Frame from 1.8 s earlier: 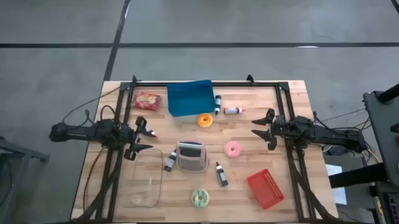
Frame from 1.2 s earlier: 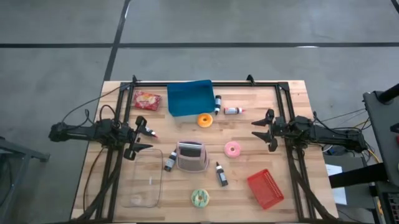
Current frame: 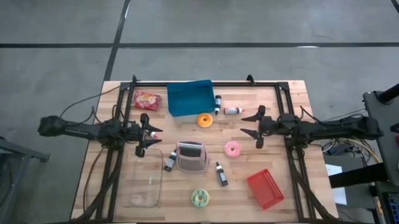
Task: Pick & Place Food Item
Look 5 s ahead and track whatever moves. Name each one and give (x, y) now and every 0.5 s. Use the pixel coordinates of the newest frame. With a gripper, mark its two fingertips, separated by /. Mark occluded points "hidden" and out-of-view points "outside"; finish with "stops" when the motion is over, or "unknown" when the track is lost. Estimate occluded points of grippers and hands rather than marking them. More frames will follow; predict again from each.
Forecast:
clear plastic tray: (142, 178) (142, 178) (142, 178) (142, 178) (142, 178) (142, 178) (142, 178) (141, 178) (144, 174) (149, 168) (150, 170)
robot's left gripper: (163, 131)/(162, 140) (165, 131)/(164, 140) (166, 132)/(165, 141) (169, 130)/(169, 138) (170, 132)/(172, 140) (155, 127)/(156, 136) (153, 129)/(154, 137) (151, 134)/(152, 142) (149, 125)/(151, 133) (143, 122)/(146, 130) (149, 128)/(150, 135)
robot's right gripper: (239, 129)/(240, 120) (227, 131)/(228, 123) (226, 133)/(227, 125) (226, 133)/(226, 125) (228, 135)/(228, 127) (230, 136)/(231, 128) stops

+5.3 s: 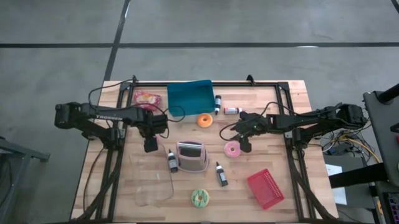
pink food coloring bottle: (148, 131) hidden (148, 131) (148, 133) (138, 136) (141, 133) (144, 131) (147, 129) (147, 128) (148, 133) (152, 149)
clear plastic tray: (152, 175) (153, 184) stops
robot's left gripper: (152, 135)/(153, 143) (160, 140)/(160, 147) (151, 127)/(152, 135) (150, 130)/(150, 137) (149, 132)/(149, 139) (150, 137)/(150, 137) (155, 132)/(155, 133) (157, 121)/(157, 121) (157, 121)/(158, 121) (156, 129)/(156, 129) (156, 152)/(156, 152)

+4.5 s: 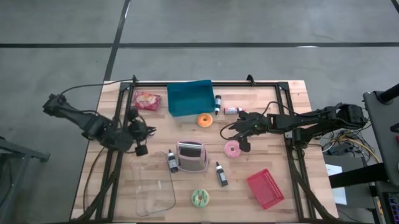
pink food coloring bottle: (148, 133) (152, 149) (156, 166) (158, 175) (159, 176) (159, 177) stops
robot's left gripper: (156, 129)/(156, 129) (156, 152)/(156, 152) (155, 170)/(155, 170) (157, 173)/(157, 173) (158, 172)/(158, 172) (161, 175)/(161, 175) (159, 178)/(159, 179) (159, 178)/(158, 181) (164, 172)/(161, 179) (165, 154)/(164, 163) (164, 142)/(165, 150)
robot's right gripper: (228, 138)/(228, 130) (228, 138)/(228, 129) (227, 138)/(228, 130) (227, 138)/(227, 130) (227, 138)/(227, 130) (227, 138)/(227, 130) (227, 138)/(227, 130) (227, 138)/(227, 130) (227, 137)/(227, 129) (231, 130)/(233, 122) (234, 120)/(237, 113)

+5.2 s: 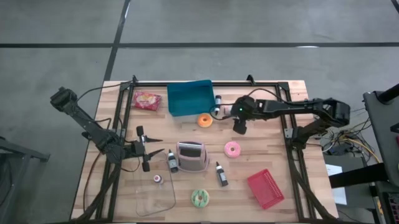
pink food coloring bottle: (234, 111) hidden hidden hidden hidden hidden hidden hidden hidden hidden (216, 97)
robot's left gripper: (163, 141)/(164, 149) (163, 141)/(164, 149) (163, 141)/(164, 149) (163, 141)/(164, 149) (163, 141)/(164, 149) (163, 141)/(164, 149) (163, 141)/(164, 149) (163, 141)/(164, 149) (163, 140)/(164, 149) (163, 134)/(165, 143) (171, 114)/(174, 123)
robot's right gripper: (233, 120)/(236, 112) (235, 118)/(237, 107) (240, 117)/(241, 107) (236, 116)/(236, 107) (233, 117)/(233, 108) (233, 117)/(233, 109) (233, 116)/(233, 111) (233, 115)/(233, 113) (231, 109)/(231, 108) (223, 103)/(224, 101) (214, 98)/(214, 96)

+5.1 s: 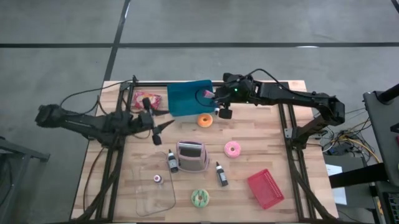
pink food coloring bottle: (214, 96) (198, 100) (196, 100) (197, 97) (197, 97) (197, 98) (197, 98) (197, 97) (187, 96) (171, 96) (152, 101)
robot's left gripper: (173, 111)/(175, 119) (178, 101)/(181, 109) (181, 93)/(184, 101) (188, 94)/(191, 105) (187, 89)/(190, 100) (190, 89)/(193, 99) (191, 92)/(193, 98) (191, 92)/(193, 98) (189, 89)/(191, 94) (168, 91)/(170, 97) (141, 100)/(144, 106)
robot's right gripper: (211, 98)/(212, 96) (197, 101)/(197, 99) (196, 100)/(196, 98) (197, 100)/(197, 98) (197, 101)/(197, 99) (197, 101)/(197, 99) (196, 102)/(196, 99) (196, 102)/(196, 97) (198, 102)/(199, 91) (197, 106)/(198, 96) (193, 111)/(192, 100)

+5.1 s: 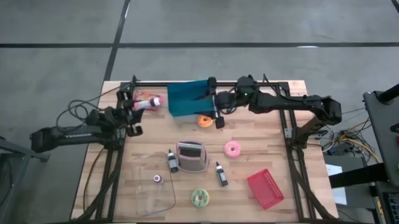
pink food coloring bottle: (148, 103) (156, 111) (173, 110) (169, 114) (165, 118) (161, 131) (155, 138) (155, 162) (152, 168) (149, 174) (140, 154)
robot's left gripper: (142, 103)/(144, 109) (149, 108)/(151, 115) (165, 107)/(166, 114) (162, 108)/(163, 114) (158, 116)/(160, 122) (154, 128)/(155, 134) (148, 134)/(149, 140) (151, 157)/(149, 163) (147, 166)/(144, 172) (144, 167)/(141, 172) (134, 148)/(133, 155)
robot's right gripper: (194, 112)/(192, 101) (196, 115)/(192, 105) (191, 115)/(188, 104) (196, 117)/(194, 107) (212, 120)/(210, 110) (234, 128)/(233, 118) (240, 132)/(239, 123) (241, 137)/(239, 127) stops

